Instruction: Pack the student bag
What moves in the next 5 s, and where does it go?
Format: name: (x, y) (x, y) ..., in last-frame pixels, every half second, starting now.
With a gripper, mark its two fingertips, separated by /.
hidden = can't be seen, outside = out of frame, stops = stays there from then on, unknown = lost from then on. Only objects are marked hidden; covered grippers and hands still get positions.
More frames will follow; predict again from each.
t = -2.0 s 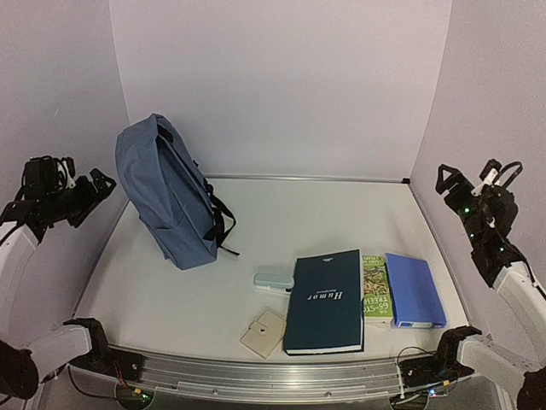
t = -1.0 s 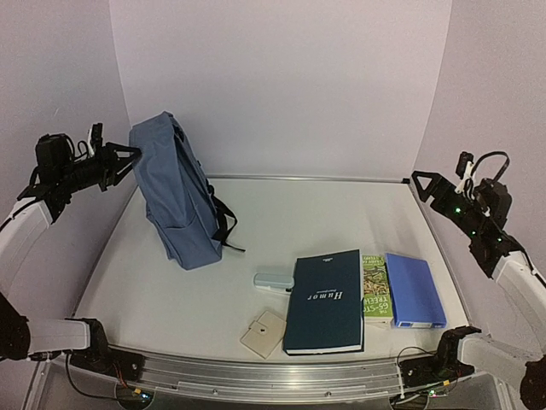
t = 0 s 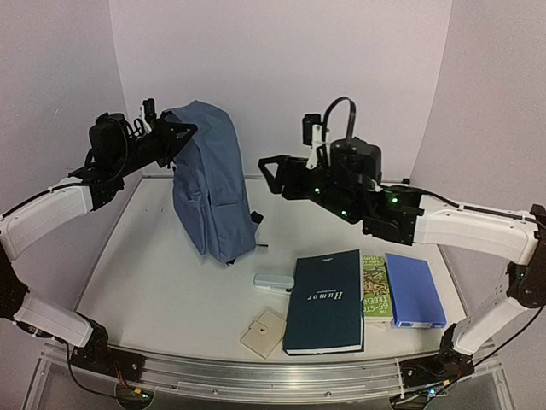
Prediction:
blue backpack: (211, 182) (212, 180) (214, 178) (220, 179) (225, 180) (230, 179) (231, 180) (231, 180) (240, 176) (246, 175) (245, 177)
robot's left gripper: (194, 128)/(194, 127) (197, 118)/(197, 118) (204, 129)/(205, 128) (211, 139)/(211, 138) (233, 150)/(234, 150) (239, 142)/(240, 142) (240, 142)/(240, 141) (207, 157)/(230, 144) (153, 143)/(183, 147) (175, 153)/(195, 157) (186, 145)/(192, 147)
robot's right gripper: (264, 162)/(289, 164) (215, 173)/(243, 171) (224, 182)/(247, 181) (233, 180)/(236, 180) (258, 168)/(258, 168) (274, 170)/(293, 170) (242, 179)/(270, 178) (254, 172)/(256, 172) (283, 157)/(285, 157) (279, 165)/(280, 165) (278, 166)/(279, 165)

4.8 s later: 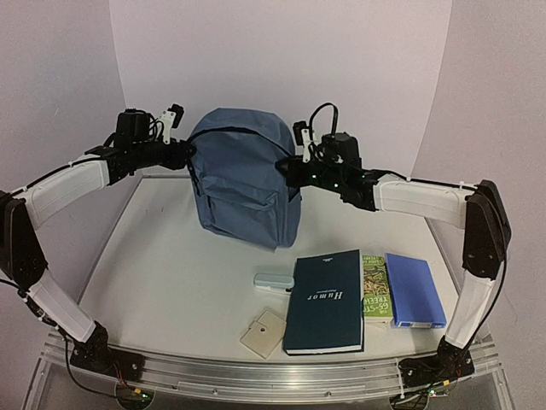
blue backpack: (246, 176) (244, 179) (255, 193) (253, 197) (252, 197) (252, 197) (252, 198) (254, 200) (255, 201) (257, 200) (261, 198)
robot's left gripper: (180, 146)/(195, 151) (189, 145)/(191, 146) (213, 162)/(214, 162) (204, 170)/(205, 171) (205, 171)/(206, 171) (206, 172)/(207, 172) (205, 172)/(206, 173) (189, 171)/(206, 174) (193, 218)/(207, 222) (204, 218)/(217, 223) (211, 211)/(220, 213)
robot's right gripper: (278, 166)/(280, 165) (282, 167)/(283, 167) (294, 156)/(302, 156) (296, 160)/(324, 160) (225, 220)/(246, 211) (210, 226)/(226, 219) (216, 219)/(217, 219) (220, 205)/(221, 204) stops

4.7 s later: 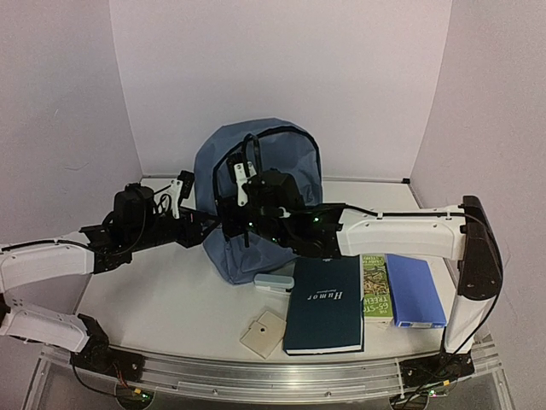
robot's left gripper: (207, 216)/(219, 219) (216, 209)/(221, 210) (217, 207)/(218, 207) (209, 205)/(209, 206) (204, 176)/(221, 183) (214, 174)/(223, 178) (211, 174)/(212, 175) (196, 178)/(196, 178) (206, 140)/(227, 151) (257, 146)/(265, 155) (254, 141)/(255, 141)
robot's right gripper: (222, 204)/(223, 203) (222, 203)/(223, 203) (231, 183)/(232, 183) (238, 159)/(239, 158) (229, 158)/(230, 158) (230, 159)/(231, 158) (262, 144)/(263, 144) (314, 137)/(315, 137) (300, 154)/(301, 154) (299, 156)/(300, 156) (319, 162)/(320, 162)

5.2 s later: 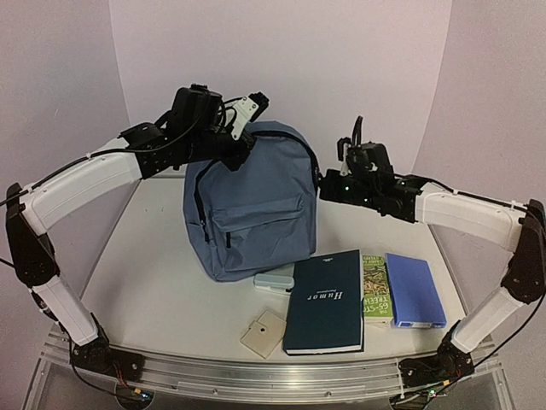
robot's left gripper: (252, 140)/(252, 141) (246, 134)/(261, 146) (199, 123)/(222, 134) (191, 149)/(206, 156) (202, 159)/(212, 164) (203, 160)/(215, 166) (205, 162)/(212, 166) (205, 165)/(207, 166) stops
robot's right gripper: (322, 184)/(323, 184) (318, 210)/(324, 211) (316, 169)/(335, 175) (250, 166)/(264, 178) (232, 146)/(242, 160) (238, 166)/(239, 167) (252, 214)/(252, 215) (257, 258)/(267, 265) (303, 236)/(323, 251) (339, 229)/(365, 243) (347, 262)/(371, 272)

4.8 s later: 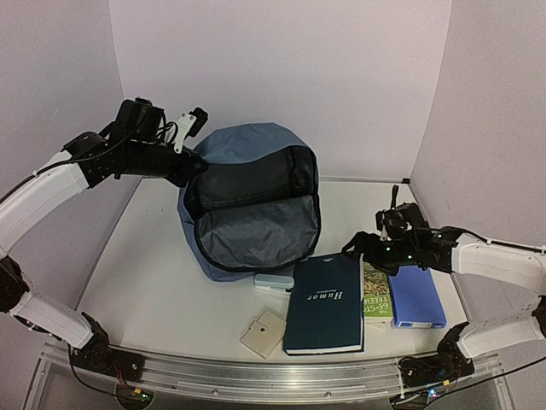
dark teal Humor book: (325, 303) (324, 305) (333, 277) (346, 235) (358, 192) (339, 156) (290, 141) (257, 141) (256, 160) (262, 175) (259, 173)
robot's right gripper: (345, 250)/(371, 262) (344, 268)/(359, 275) (353, 256)/(358, 259) (379, 187)/(382, 189) (383, 131)/(384, 132) (367, 94)/(368, 93) (302, 95)/(303, 92) (270, 107)/(272, 101) (270, 127)/(271, 122) (273, 143)/(273, 138) (266, 161)/(271, 146)

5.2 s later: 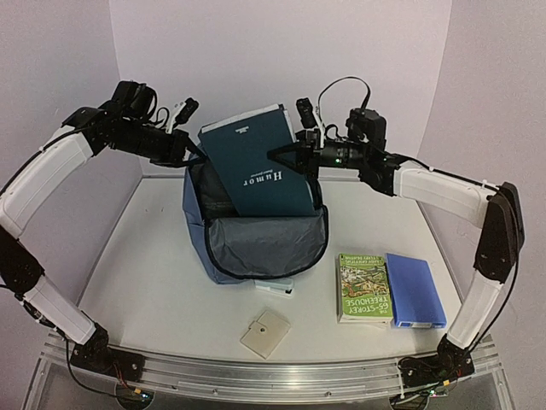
dark teal Humor book: (259, 168) (246, 166) (255, 220) (258, 218) stops
green Treehouse paperback: (364, 288) (364, 288) (364, 288) (364, 288) (364, 288) (364, 288) (360, 289) (351, 288) (340, 286) (344, 273) (346, 266)
robot's left gripper: (204, 160)/(205, 160) (204, 162)/(204, 162) (201, 162)/(202, 162) (198, 161)/(198, 161) (197, 162)/(197, 162) (196, 165)/(197, 165) (196, 167)/(197, 167) (196, 167)/(197, 168) (194, 168)/(197, 169) (187, 171)/(198, 173) (180, 158)/(198, 159)
robot's right gripper: (270, 154)/(272, 147) (260, 149)/(260, 142) (260, 184)/(268, 166) (280, 145)/(293, 130) (336, 180)/(366, 188) (348, 261)/(383, 267) (357, 278)/(390, 286) (343, 279)/(371, 287) (344, 278)/(362, 285) (353, 276)/(356, 278) (378, 216)/(382, 218)

